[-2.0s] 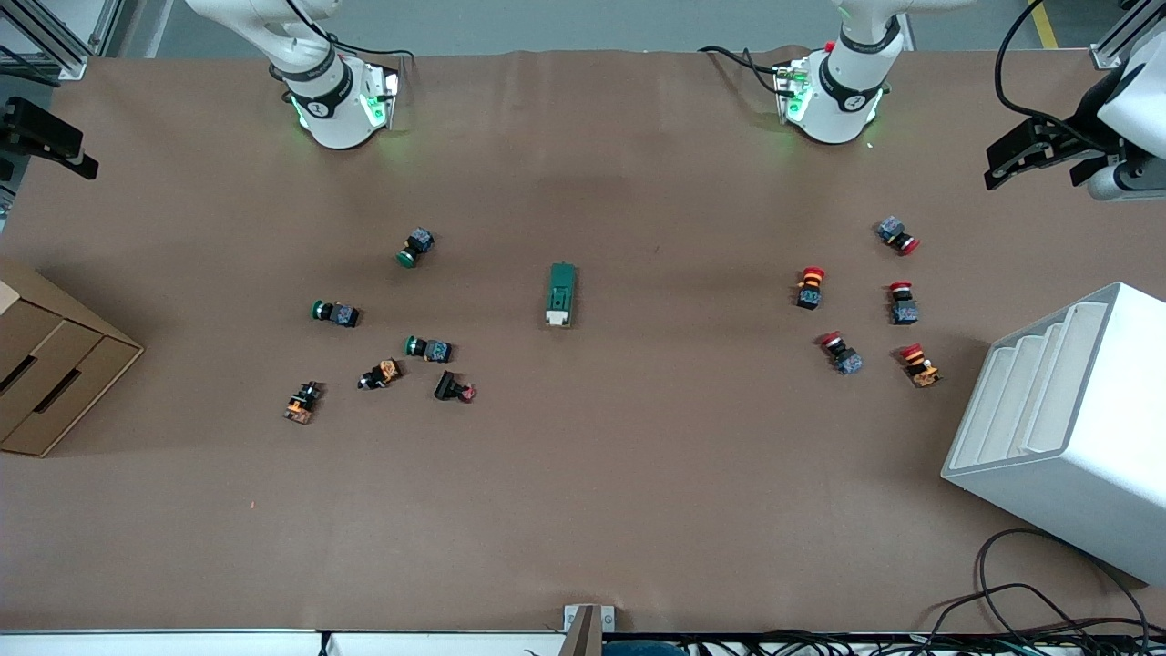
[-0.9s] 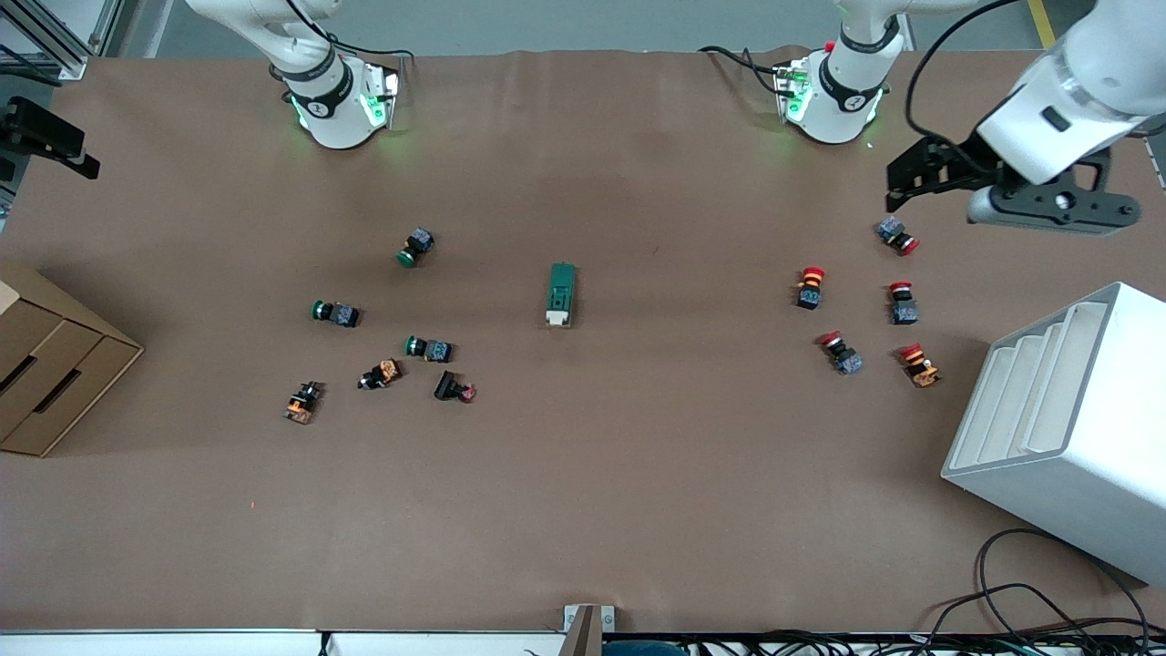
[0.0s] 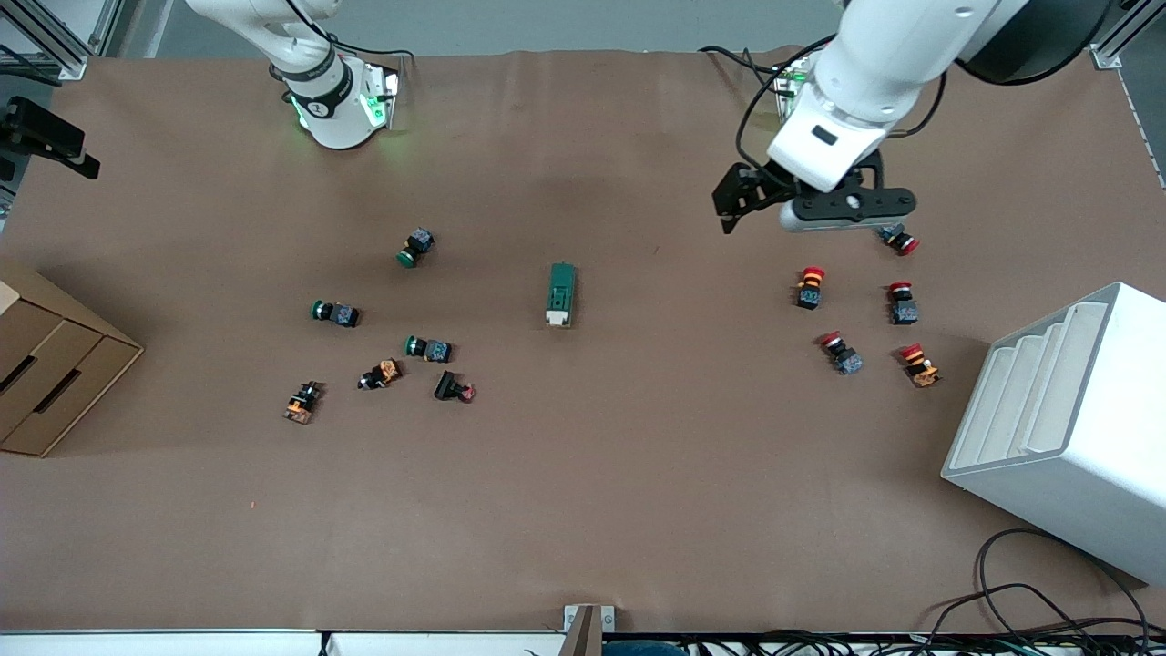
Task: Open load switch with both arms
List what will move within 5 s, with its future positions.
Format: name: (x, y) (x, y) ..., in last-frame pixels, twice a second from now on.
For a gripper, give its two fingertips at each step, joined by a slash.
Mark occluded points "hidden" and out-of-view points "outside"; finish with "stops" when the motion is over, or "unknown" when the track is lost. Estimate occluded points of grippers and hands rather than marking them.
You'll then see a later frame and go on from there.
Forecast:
robot's left gripper: (727, 229)/(794, 224) (657, 226)/(720, 223) (616, 218)/(676, 215) (587, 196)/(641, 188) (566, 207)/(613, 195) (546, 232)/(589, 224) (541, 257)/(584, 253) (543, 272)/(586, 269) stops
robot's right gripper: (22, 174)/(101, 172) (23, 174)/(102, 172) (23, 174)/(102, 172) (23, 174)/(102, 172) (22, 174)/(101, 172) (22, 174)/(101, 172) (22, 174)/(101, 172) (32, 182)/(109, 180) (123, 292)/(187, 292) (318, 290)/(368, 320) (339, 289)/(388, 321)

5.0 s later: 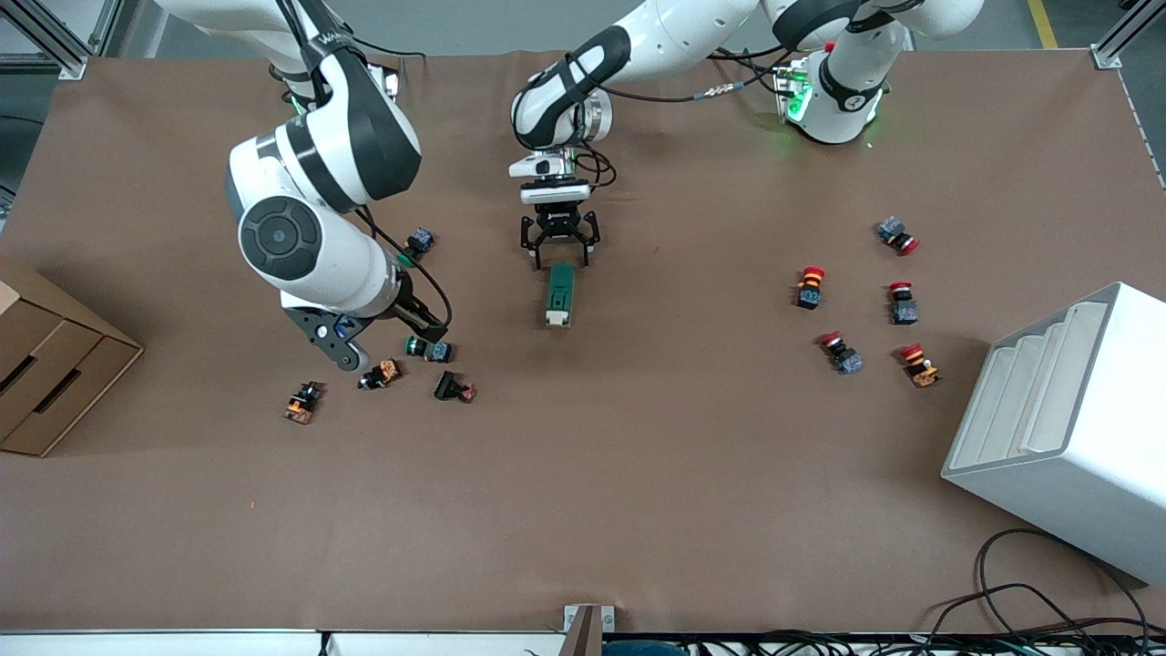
robot's right gripper: (339, 289)/(388, 321) (339, 289)/(388, 321) (396, 284)/(437, 323) (357, 323)/(392, 367) (450, 310)/(479, 356) (531, 304)/(547, 348) (541, 294)/(553, 339) (546, 278)/(558, 322) (548, 261)/(562, 307) (549, 242)/(564, 288) (548, 238)/(563, 284)

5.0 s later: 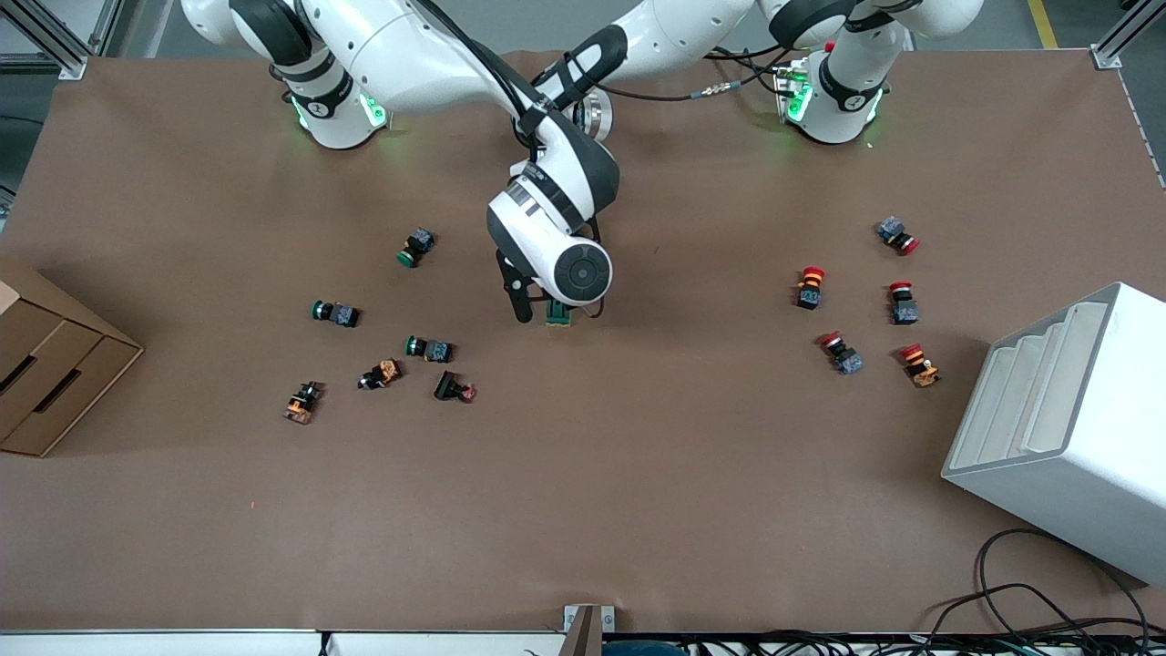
robot's right gripper: (548, 238)/(563, 284) (547, 226)/(563, 270) (546, 225)/(561, 268) (527, 253)/(548, 296) (396, 328)/(436, 365) (219, 340)/(277, 354) (88, 305)/(157, 305) (42, 283)/(116, 285) (66, 268)/(138, 269) (66, 253)/(140, 252) (56, 218)/(132, 216)

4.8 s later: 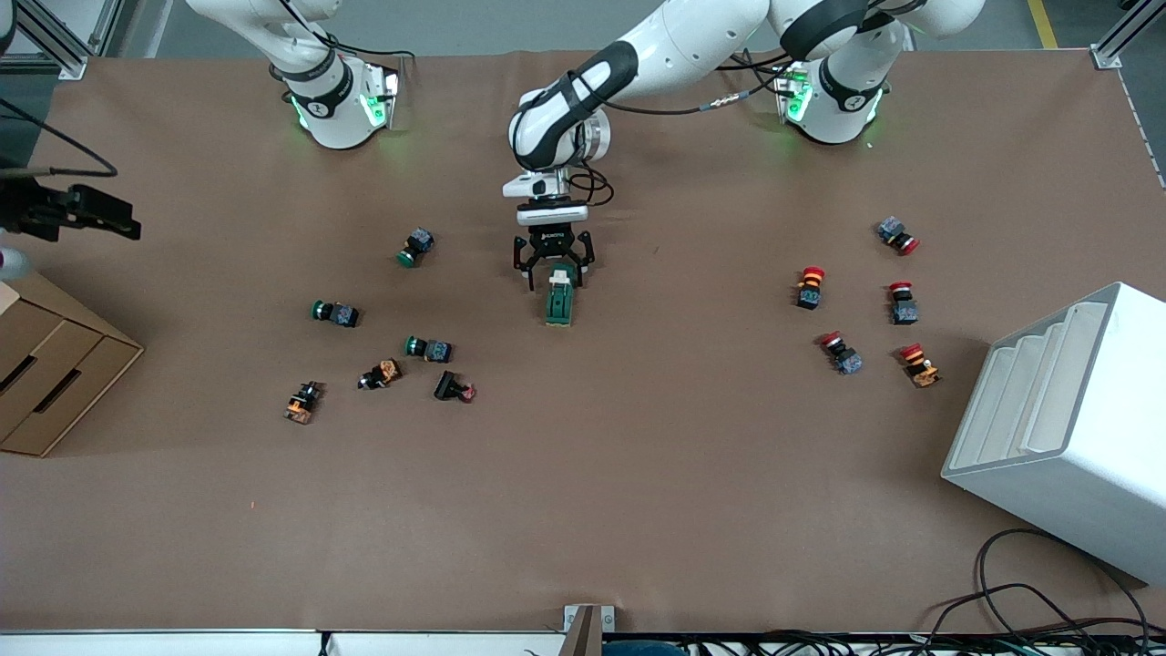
robot's left gripper: (534, 290)/(578, 286) (524, 294)/(569, 283) (523, 307)/(571, 292) (559, 326)/(616, 308) (660, 355)/(721, 333) (803, 359)/(869, 338) (915, 357)/(987, 341) (962, 358)/(1028, 341) (967, 332)/(1037, 320) (1011, 281)/(1084, 267) (1024, 220)/(1104, 214)
robot's right gripper: (66, 234)/(141, 232) (42, 193)/(121, 193) (40, 181)/(119, 180) (38, 180)/(117, 180) (37, 181)/(115, 182) (23, 179)/(103, 179) stops

